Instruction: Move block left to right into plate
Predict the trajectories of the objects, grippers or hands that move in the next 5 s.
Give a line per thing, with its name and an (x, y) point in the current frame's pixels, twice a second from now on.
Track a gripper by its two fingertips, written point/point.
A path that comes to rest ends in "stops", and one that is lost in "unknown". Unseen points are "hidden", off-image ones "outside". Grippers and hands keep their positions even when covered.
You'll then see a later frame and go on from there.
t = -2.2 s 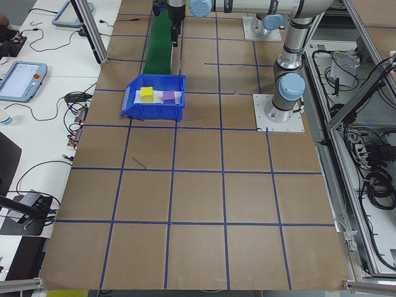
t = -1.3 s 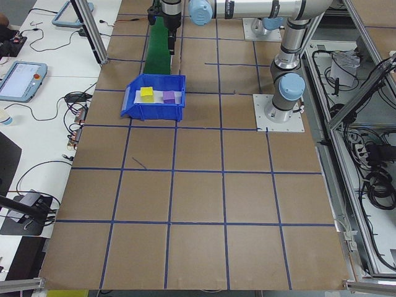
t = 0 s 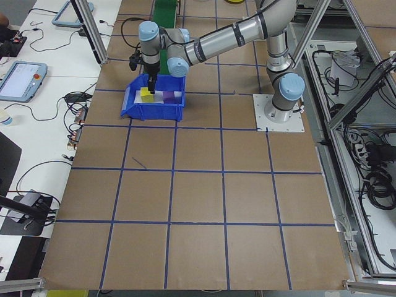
purple block: (169, 98) (169, 98) (169, 98) (164, 88) (158, 75) (152, 61) (151, 59) (152, 60) (153, 63) (153, 61) (155, 57)
robot's left gripper: (152, 92)/(155, 80) (160, 100)/(162, 88) (163, 103)/(165, 92) (168, 104)/(169, 97) (166, 99)/(167, 97) (152, 69)/(153, 67) (151, 49)/(152, 47) (152, 62)/(152, 56) (154, 69)/(155, 56) (146, 62)/(148, 50) (136, 76)/(139, 64)

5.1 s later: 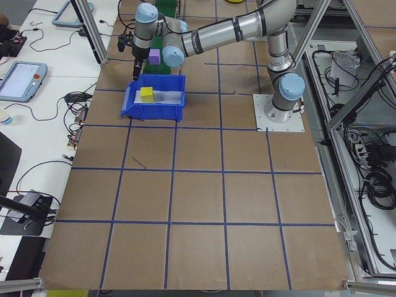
purple block: (155, 56) hidden hidden hidden (157, 41) (157, 39) (157, 35) (158, 32) hidden hidden hidden
yellow block: (147, 95) (147, 95) (147, 95) (147, 95) (147, 95) (147, 84) (147, 68) (147, 52) (154, 55) (156, 58) (155, 59)
robot's left gripper: (135, 78)/(138, 66) (132, 92)/(134, 79) (138, 99)/(138, 86) (141, 99)/(140, 87) (143, 98)/(142, 93) (142, 96)/(142, 93) (138, 80)/(138, 77) (140, 52)/(140, 49) (149, 54)/(150, 50) (152, 66)/(152, 53) (145, 62)/(146, 49)

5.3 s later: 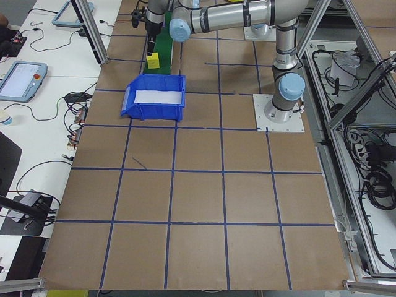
purple block: (160, 20) (160, 18) (161, 15) (161, 12) (161, 9) hidden hidden hidden hidden hidden hidden
yellow block: (153, 60) (154, 56) (154, 52) (155, 49) (156, 45) (156, 41) (157, 37) (157, 34) (158, 31) (158, 28) (159, 25)
robot's left gripper: (150, 54)/(151, 42) (173, 47)/(174, 35) (178, 50)/(178, 38) (178, 51)/(179, 39) (178, 51)/(179, 40) (178, 51)/(178, 39) (178, 51)/(178, 39) (179, 49)/(180, 38) (179, 49)/(180, 38) (184, 49)/(184, 38) (185, 49)/(185, 38)
robot's right gripper: outside outside outside outside outside (163, 2)/outside (161, 7)/(162, 3) (162, 2)/(162, 0) outside outside outside

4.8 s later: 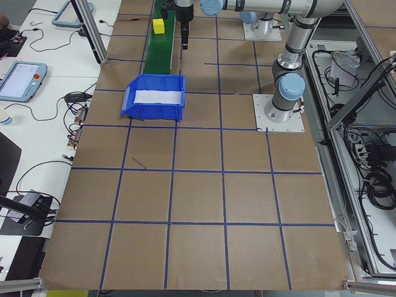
yellow block: (158, 26) (159, 23) (159, 20) (160, 17) (160, 14) (161, 11) (161, 8) (161, 6) (161, 4) hidden hidden
robot's right gripper: outside outside outside outside outside outside outside (161, 3)/outside (161, 5)/(161, 0) (162, 7)/(162, 6) (163, 2)/(163, 1)

